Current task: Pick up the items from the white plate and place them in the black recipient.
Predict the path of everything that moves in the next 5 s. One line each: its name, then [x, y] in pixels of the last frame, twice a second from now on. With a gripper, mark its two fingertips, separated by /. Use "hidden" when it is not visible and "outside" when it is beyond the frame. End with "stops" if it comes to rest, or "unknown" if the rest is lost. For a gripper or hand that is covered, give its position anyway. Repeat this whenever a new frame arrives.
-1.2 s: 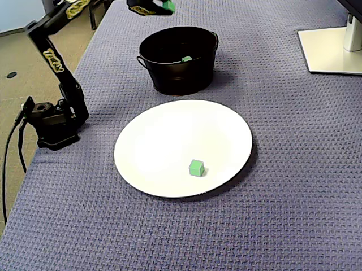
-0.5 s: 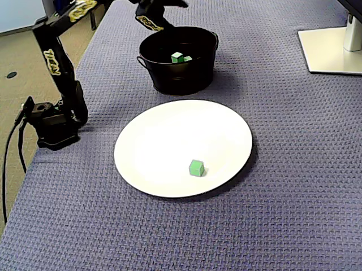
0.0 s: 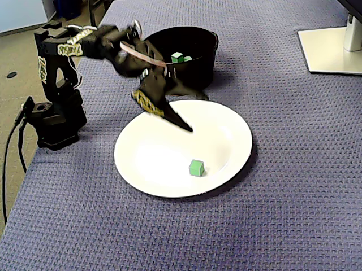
green cube: [196, 168] [196, 168] [196, 168] [195, 170] [184, 138] [175, 54] [180, 30] [180, 64] stops
gripper: [195, 130]/[215, 108] [194, 175]/[211, 156] [196, 186]/[211, 170] [195, 187]/[206, 175] [193, 179]/[195, 177] [176, 27]/[177, 25] [180, 45]/[181, 44] [167, 29]/[174, 10] [141, 70]/[143, 61] [124, 126]/[124, 126] [111, 131]/[111, 131]

